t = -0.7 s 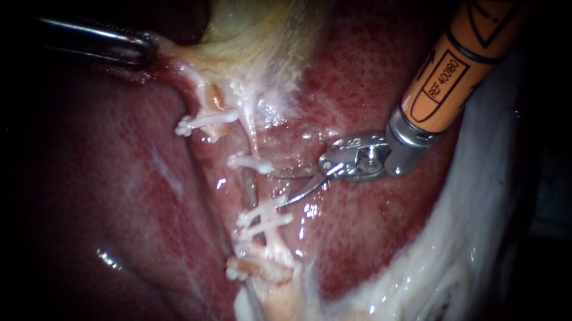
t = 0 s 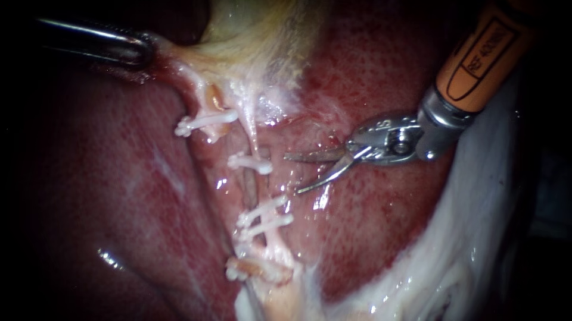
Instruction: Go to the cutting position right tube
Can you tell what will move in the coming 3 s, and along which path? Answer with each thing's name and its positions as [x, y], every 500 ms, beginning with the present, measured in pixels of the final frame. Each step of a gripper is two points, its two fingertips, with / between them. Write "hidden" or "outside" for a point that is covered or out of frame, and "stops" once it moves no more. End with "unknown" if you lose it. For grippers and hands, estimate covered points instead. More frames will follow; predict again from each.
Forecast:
right gripper: [284, 157]/[296, 193] [284, 185]/[295, 221] [269, 189]/[276, 225] [262, 188]/[266, 220] [241, 191]/[250, 220] [221, 192]/[233, 221] [202, 192]/[215, 223]

